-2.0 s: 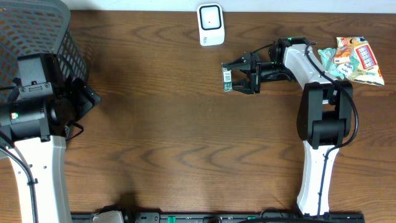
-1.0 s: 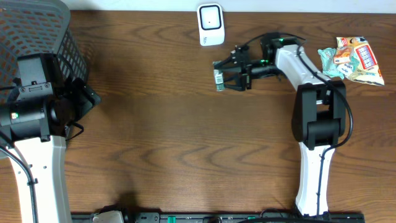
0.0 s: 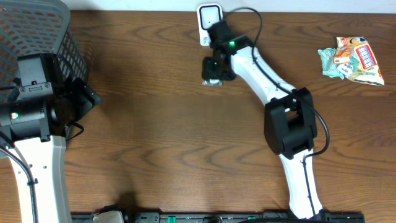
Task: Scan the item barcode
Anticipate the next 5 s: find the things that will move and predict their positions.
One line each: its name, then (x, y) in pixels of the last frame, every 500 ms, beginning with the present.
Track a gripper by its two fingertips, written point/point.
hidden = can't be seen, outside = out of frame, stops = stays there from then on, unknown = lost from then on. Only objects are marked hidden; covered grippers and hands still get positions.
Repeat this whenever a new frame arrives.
small dark green box with barcode: (212, 74) hidden hidden hidden hidden hidden hidden (342, 50) stops
robot's right gripper: (204, 73)/(218, 73) (202, 31)/(217, 29) (203, 7)/(218, 5) (208, 5)/(224, 3) (217, 9)/(232, 7) (300, 17)/(317, 18) (343, 38)/(365, 42) (343, 40)/(374, 47) (305, 37)/(339, 43) (262, 72)/(297, 68) (268, 114)/(303, 110)

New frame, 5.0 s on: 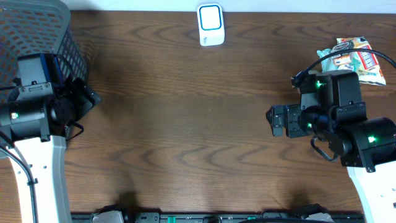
robot's right gripper: (268, 114)/(303, 110) (268, 116)/(303, 111) (267, 115)/(302, 111) (274, 116)/(310, 112) (279, 121)/(315, 114) (275, 133)/(309, 125) (269, 133)/(301, 124) (268, 132)/(300, 124) (273, 131)/(305, 124) (279, 129)/(312, 124) (284, 128)/(318, 125)

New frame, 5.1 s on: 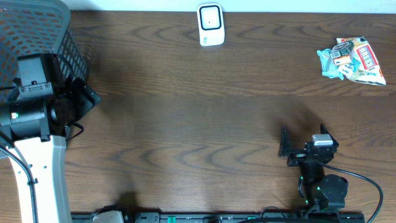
robot's left gripper: (57, 120)/(88, 96) (57, 120)/(88, 96) (57, 120)/(88, 96) (57, 120)/(88, 96) (57, 120)/(88, 96) (57, 120)/(88, 96) (57, 120)/(88, 96) (57, 120)/(88, 96) (58, 126)/(89, 102) (56, 129)/(90, 108) (82, 122)/(118, 115)

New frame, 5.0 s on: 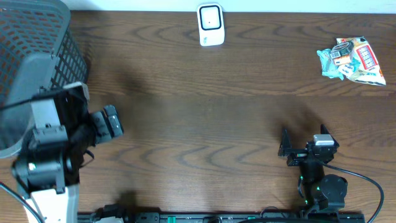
robot's left gripper: (82, 122)/(118, 115) (94, 149)/(128, 144) (101, 158)/(133, 154) (99, 141)/(133, 140) (105, 128)/(138, 130) (104, 122)/(138, 125) (105, 122)/(136, 122) (107, 127)/(138, 126) stops

